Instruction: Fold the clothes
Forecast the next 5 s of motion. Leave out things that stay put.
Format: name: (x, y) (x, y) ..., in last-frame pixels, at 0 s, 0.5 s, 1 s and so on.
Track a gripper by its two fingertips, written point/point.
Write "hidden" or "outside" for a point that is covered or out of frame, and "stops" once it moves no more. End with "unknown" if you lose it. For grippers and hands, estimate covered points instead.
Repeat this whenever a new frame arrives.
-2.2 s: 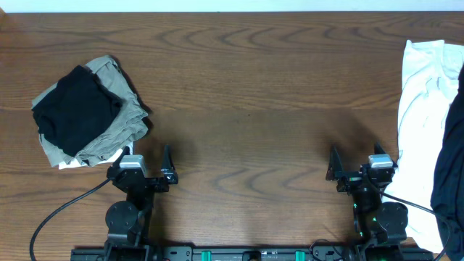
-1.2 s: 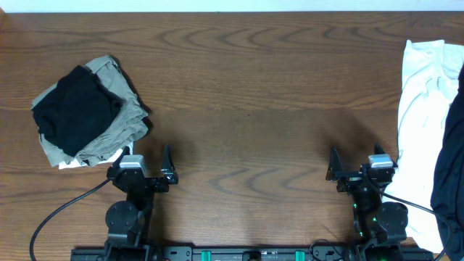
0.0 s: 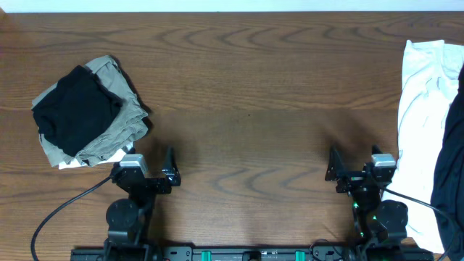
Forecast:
white T-shirt: (431, 134) (431, 134) (430, 135) (428, 138) (428, 138) (406, 132) (334, 113) (316, 116) stops
black garment: (451, 167) (451, 167) (451, 167) (451, 167) (451, 167) (450, 164) (425, 156) stops
robot's left gripper: (135, 149)/(171, 148) (141, 142)/(178, 141) (147, 144)/(183, 141) (148, 144)/(183, 141) (148, 143)/(184, 140) (148, 138)/(184, 135) (148, 138)/(184, 135) (148, 138)/(184, 135) (175, 134)/(187, 133) (229, 142)/(240, 143) (244, 151)/(259, 153)
robot's right gripper: (333, 148)/(371, 147) (353, 164)/(392, 175) (367, 170)/(400, 193) (382, 184)/(409, 211) (389, 199)/(389, 199) (332, 141)/(332, 141) (267, 100)/(271, 98) (306, 116)/(325, 122) (373, 163)/(382, 169) (416, 191)/(426, 205) (417, 201)/(426, 217)

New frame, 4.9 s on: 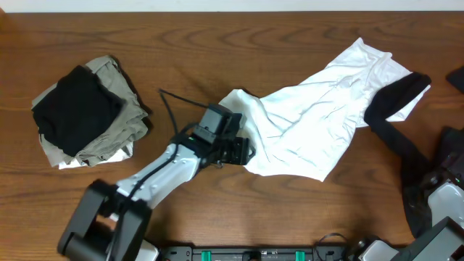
white T-shirt: (316, 116) (316, 116) (315, 102) (283, 94) (279, 94) (279, 94) (279, 94) (278, 96) (273, 99) (268, 103) (266, 104)
black garment: (422, 157) (422, 157) (420, 159) (414, 162) stops
robot's left gripper: (243, 150)/(256, 153) (246, 152)/(254, 153) (205, 118)/(205, 118) (167, 83)/(175, 79) (180, 112)/(211, 103) (223, 147)/(249, 131) (242, 140)/(260, 121) (246, 134)/(246, 133) (198, 129)/(199, 129) (181, 140)/(181, 140) (183, 141)/(184, 141)
robot's right gripper: (417, 201)/(427, 217) (416, 200)/(425, 216) (414, 199)/(424, 215) (413, 197)/(423, 214) (410, 189)/(420, 207) (407, 187)/(417, 205) (406, 186)/(416, 204) (406, 186)/(415, 203) (380, 154)/(391, 164) (337, 140)/(354, 144) (346, 140)/(367, 146)

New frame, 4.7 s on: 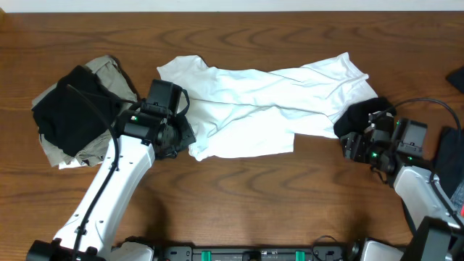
black garment: (413, 163) (415, 162) (431, 168) (429, 168) (429, 167) (433, 167) (436, 170) (437, 172) (438, 173) stops
robot's left gripper: (181, 140)/(182, 140) (184, 141)/(185, 141) (183, 142)/(187, 140) (183, 142)/(187, 140) (183, 140)/(188, 139) (183, 141)/(188, 139) (180, 143)/(190, 138) (180, 143)/(191, 138) (180, 143)/(191, 138) (177, 144)/(193, 137) (175, 156)/(201, 144)
robot's right gripper: (342, 139)/(362, 143) (362, 135)/(383, 145) (421, 155)/(434, 178) (390, 120)/(399, 133) (355, 130)/(372, 138) (397, 111)/(418, 126) (420, 126)/(436, 145) (389, 93)/(406, 103) (388, 129)/(394, 133) (427, 138)/(438, 152) (397, 109)/(411, 124)

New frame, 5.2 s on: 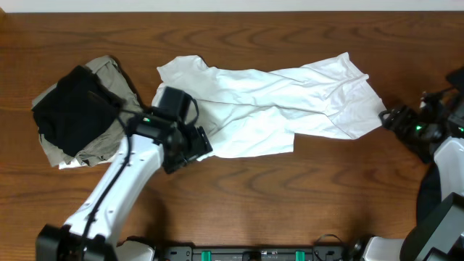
robot's left gripper: (184, 162)/(208, 150) (211, 170)/(229, 160) (209, 157)/(226, 147) (216, 150)/(230, 141) (218, 154)/(233, 145) (220, 157)/(235, 147) (209, 150)/(221, 142) (209, 149)/(217, 144) (210, 150)/(218, 144) (217, 152)/(226, 147) (219, 156)/(220, 155)
robot's right gripper: (380, 115)/(396, 129) (377, 123)/(395, 137) (376, 125)/(394, 139) (377, 127)/(395, 141) (378, 128)/(398, 143) stops

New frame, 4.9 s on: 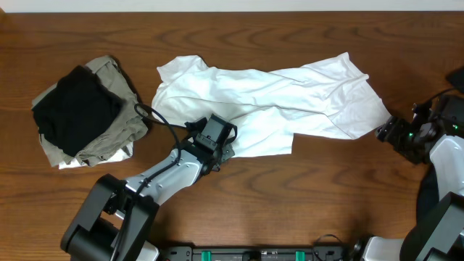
white T-shirt: (266, 105) (263, 115) (258, 122) (251, 125) (250, 125) (250, 125) (255, 120) (270, 110) (303, 130) (290, 127) (290, 48)
robot's left gripper: (220, 153)/(221, 152) (201, 168)/(202, 167) (188, 179)/(189, 179) (170, 174)/(171, 173) (168, 173)/(169, 173) (168, 173)/(169, 173) (169, 169)/(169, 169) (150, 128)/(150, 127) (121, 100)/(122, 100) (146, 56)/(147, 56) outside
robot's right gripper: (378, 131)/(398, 146) (383, 123)/(403, 137) (374, 118)/(393, 130) (372, 118)/(391, 131) (365, 136)/(384, 149) (368, 142)/(372, 145) (366, 142)/(366, 142) (437, 99)/(437, 99) outside (461, 68)/(461, 68) (455, 1)/(455, 1)

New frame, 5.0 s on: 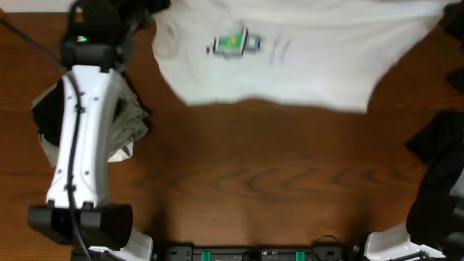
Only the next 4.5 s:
white T-shirt: (290, 48) (279, 55) (278, 95) (276, 108) (274, 105) (273, 99) (272, 94) stops
robot's left gripper: outside (162, 61)/(163, 60) (183, 153)/(184, 153) (183, 163)/(184, 163) (183, 132)/(184, 132) (177, 119)/(178, 119) (179, 110)/(180, 110) (182, 104)/(182, 104) (177, 105)/(187, 100) (174, 134)/(188, 127)
robot's right gripper: (455, 1)/(455, 1) (452, 68)/(452, 68) (409, 145)/(409, 145) (408, 147)/(408, 147) (411, 130)/(411, 130) (408, 127)/(408, 127) (398, 133)/(398, 133) (398, 116)/(398, 116) (394, 110)/(401, 115) (388, 123)/(395, 129)

